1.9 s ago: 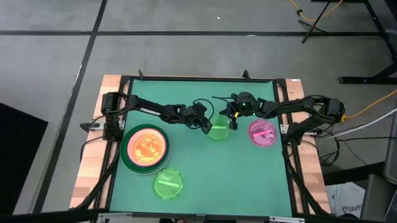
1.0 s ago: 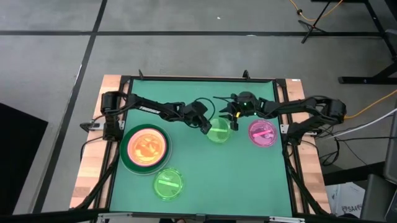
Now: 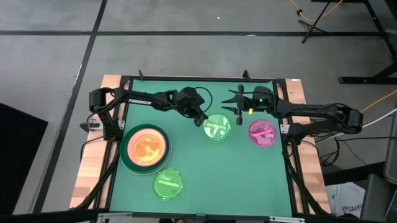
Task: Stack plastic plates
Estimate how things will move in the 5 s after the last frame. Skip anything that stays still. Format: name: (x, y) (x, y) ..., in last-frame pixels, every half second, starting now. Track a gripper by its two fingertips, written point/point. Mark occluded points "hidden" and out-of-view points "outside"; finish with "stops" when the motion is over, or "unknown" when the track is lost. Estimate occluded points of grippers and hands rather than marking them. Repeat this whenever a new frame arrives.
translucent green plastic plate: (216, 126) (197, 133) (168, 141) (150, 146) (146, 149) stops
robot's left gripper: (208, 118)/(208, 118) (193, 122)/(193, 122) (164, 129)/(164, 129) (152, 133)/(152, 133) (143, 136)/(143, 137) (146, 136)/(146, 137) (146, 135)/(146, 138) (145, 135)/(145, 138) (142, 135)/(143, 138) (148, 126)/(148, 129) (172, 116)/(173, 119)

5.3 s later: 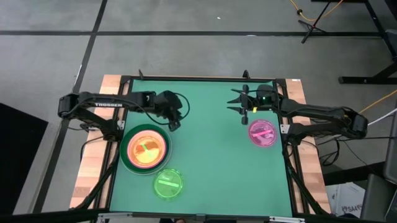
translucent pink plastic plate: (262, 133) (262, 133) (262, 133) (262, 133) (262, 133) (262, 133) (262, 133) (262, 133) (263, 134) (253, 134) (242, 134)
robot's right gripper: (227, 107)/(227, 103) (243, 111)/(242, 107) (254, 114)/(253, 111) (253, 120)/(251, 117) (253, 124)/(251, 122) (252, 125)/(250, 123) (253, 125)/(250, 123) (253, 125)/(250, 123) (252, 125)/(251, 124) (250, 127)/(250, 127) (242, 127)/(242, 127)

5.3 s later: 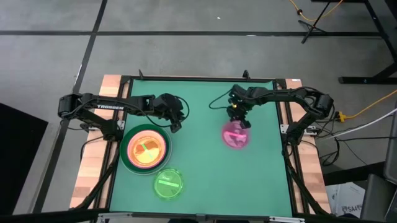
translucent pink plastic plate: (236, 134) (224, 126) (217, 121) stops
robot's left gripper: (184, 115)/(185, 118) (192, 109)/(193, 112) (194, 102)/(196, 104) (200, 107)/(202, 109) (204, 110)/(206, 111) (204, 112)/(206, 114) (204, 115)/(206, 117) (201, 114)/(203, 115) (201, 113)/(203, 114) (202, 116)/(204, 117) (202, 116)/(203, 117)
robot's right gripper: (231, 121)/(231, 121) (220, 112)/(220, 112) (215, 106)/(215, 106) stops

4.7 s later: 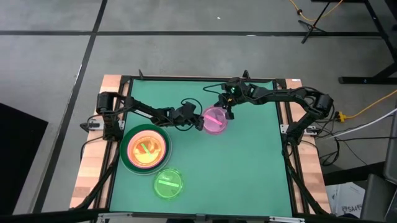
translucent pink plastic plate: (215, 120) (215, 120) (215, 121) (215, 124) (212, 132) (187, 145) (157, 151) (145, 150) (145, 147) (147, 149) (148, 151)
robot's left gripper: (202, 116)/(204, 117) (202, 116)/(203, 116) (203, 116)/(203, 116) (204, 118)/(204, 118) (204, 120)/(204, 120) (181, 134)/(181, 134) (151, 141)/(151, 141) (141, 135)/(141, 135) (141, 131)/(141, 131) (145, 135)/(145, 135) (147, 134)/(147, 135)
robot's right gripper: (214, 106)/(214, 106) (214, 106)/(214, 106) (215, 107)/(214, 104) (220, 95)/(220, 92) (225, 89)/(224, 87) stops

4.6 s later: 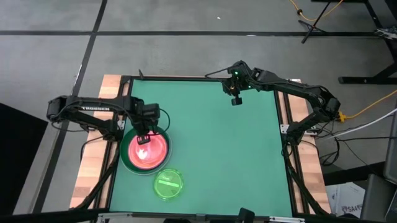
robot's left gripper: (147, 136)/(147, 136) (147, 134)/(147, 135) (147, 135)/(147, 137) (146, 135)/(147, 138) (149, 135)/(150, 137) (160, 133)/(161, 136) (183, 132)/(183, 135) (191, 154)/(191, 158) (187, 170)/(186, 173) (184, 165)/(183, 169) (178, 165)/(178, 169)
robot's right gripper: (224, 90)/(224, 87) (224, 90)/(224, 87) (224, 90)/(224, 87) (224, 90)/(224, 87) (222, 94)/(221, 91) (217, 105)/(216, 102) (214, 117)/(213, 114) (213, 121)/(211, 119) stops

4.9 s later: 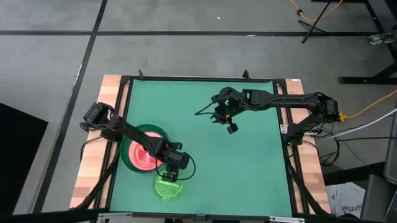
translucent green plastic plate: (169, 184) (169, 184) (169, 184) (169, 184) (169, 183) (172, 185) (180, 187) (181, 181) (176, 172) (168, 161) (160, 151)
robot's left gripper: (179, 165)/(178, 168) (177, 167)/(176, 170) (176, 167)/(175, 171) (176, 168)/(175, 170) (176, 169)/(175, 170) (177, 170)/(177, 170) (182, 171)/(182, 171) (186, 167)/(186, 167) (179, 155)/(179, 155) (170, 143)/(170, 143) (161, 134)/(161, 134)
robot's right gripper: (213, 121)/(211, 119) (213, 121)/(211, 119) (213, 121)/(211, 119) (213, 121)/(211, 119) (213, 121)/(211, 118) (218, 115)/(217, 111) (235, 106)/(234, 103) (246, 107)/(245, 103) (245, 118)/(244, 115) (245, 122)/(245, 119) (250, 122)/(250, 119)

